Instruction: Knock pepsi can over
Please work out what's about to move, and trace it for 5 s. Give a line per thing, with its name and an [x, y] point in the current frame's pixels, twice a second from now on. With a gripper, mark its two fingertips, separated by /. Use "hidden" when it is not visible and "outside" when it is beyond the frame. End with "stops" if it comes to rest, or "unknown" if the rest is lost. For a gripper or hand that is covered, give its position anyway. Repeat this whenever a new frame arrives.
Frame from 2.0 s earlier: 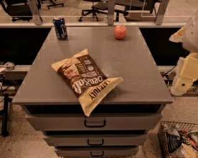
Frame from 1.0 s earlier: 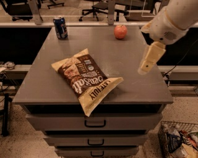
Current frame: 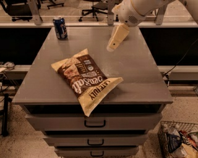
blue Pepsi can: [61, 28] [61, 28] [61, 28] [61, 28] [61, 28] [61, 28] [61, 28] [59, 28] [59, 26] [65, 22] [79, 20]
robot gripper: [110, 49]/[112, 39] [95, 48]/[99, 38] [76, 46]/[80, 36] [68, 45]/[73, 35] [61, 43]/[66, 33] [53, 40]/[60, 30] [46, 37]/[55, 27] [48, 32]/[54, 26] [51, 27]/[54, 23] [57, 24]/[61, 20] [71, 23]/[74, 17]

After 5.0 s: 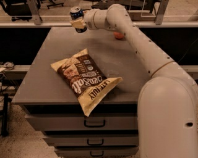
blue Pepsi can: [79, 20] [85, 18] [92, 15] [93, 27] [93, 40] [91, 43] [89, 45] [88, 47] [86, 49] stops
robot gripper: [71, 23]/[74, 17] [78, 22]/[81, 15] [86, 20]/[87, 13] [89, 34]/[88, 26] [92, 48]/[90, 38] [91, 51]/[89, 42] [90, 53]/[88, 44] [92, 57]/[88, 43] [95, 58]/[90, 42] [99, 56]/[97, 41] [112, 48]/[111, 35]

